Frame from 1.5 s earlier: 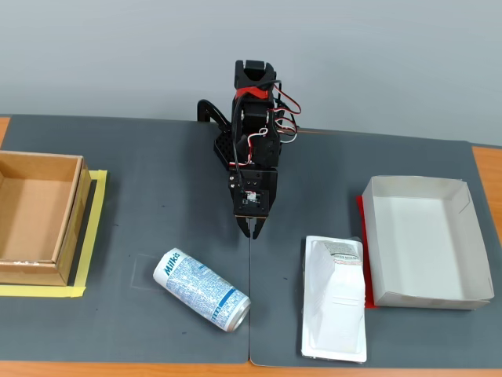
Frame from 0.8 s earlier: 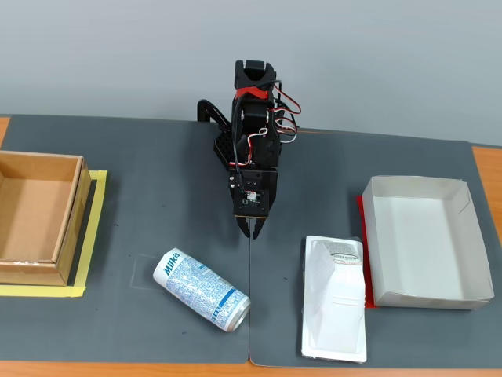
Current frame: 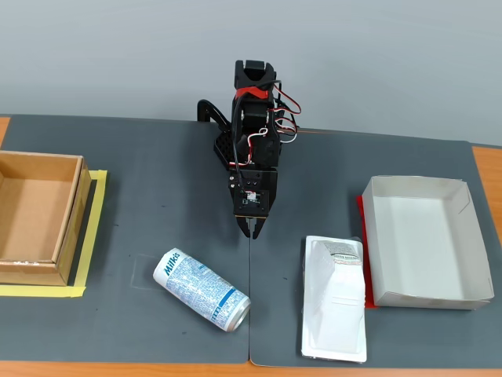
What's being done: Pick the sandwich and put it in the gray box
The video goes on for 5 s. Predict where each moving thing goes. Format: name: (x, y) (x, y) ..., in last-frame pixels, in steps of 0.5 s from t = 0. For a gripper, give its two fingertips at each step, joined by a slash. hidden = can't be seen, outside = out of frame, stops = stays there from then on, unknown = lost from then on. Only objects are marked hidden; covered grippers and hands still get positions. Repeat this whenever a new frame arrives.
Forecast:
gripper: (251, 239)/(251, 239) (251, 239)/(251, 239) (251, 239)/(251, 239) (251, 239)/(251, 239) (250, 239)/(250, 239) (257, 230)/(257, 230) (273, 222)/(273, 222) (310, 209)/(309, 209) (326, 200)/(325, 200) (322, 221)/(298, 222) (336, 246)/(299, 248)

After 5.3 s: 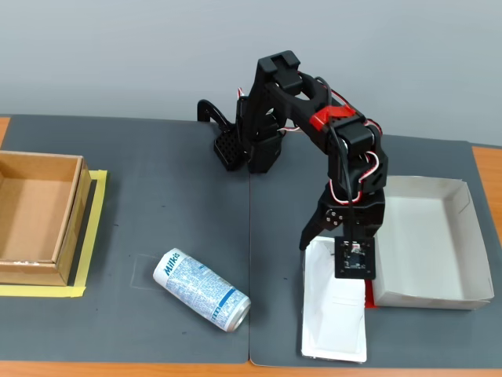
sandwich in white plastic package: (334, 298) (334, 298) (334, 298) (334, 298) (334, 298) (334, 298) (337, 299) (339, 300) (340, 293) (354, 269) (375, 237)
gripper: (352, 254)/(317, 259) (362, 262)/(328, 270) (372, 265)/(337, 274) (369, 268)/(334, 276) (363, 272)/(329, 279) (360, 274)/(336, 279) (357, 276)/(340, 279) (355, 277)/(344, 279) (355, 275)/(345, 277) (353, 245)/(342, 247) (377, 198)/(367, 201)

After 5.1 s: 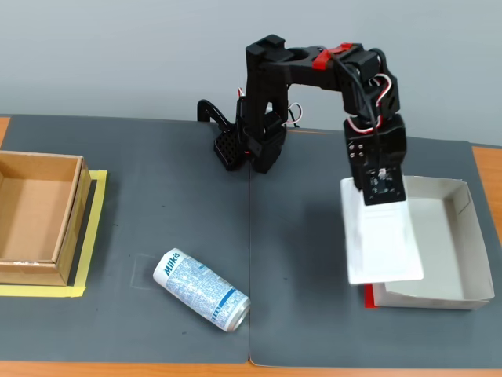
sandwich in white plastic package: (380, 230) (420, 221) (446, 218) (416, 241) (410, 249) stops
gripper: (387, 191)/(376, 195) (434, 181)/(424, 186) (444, 182)/(434, 187) (444, 182)/(424, 193) (440, 190)/(419, 202) (369, 205)/(369, 205) (305, 208)/(305, 208) (266, 225)/(266, 225) (251, 235)/(251, 235) (245, 239)/(244, 239) (245, 239)/(244, 239)

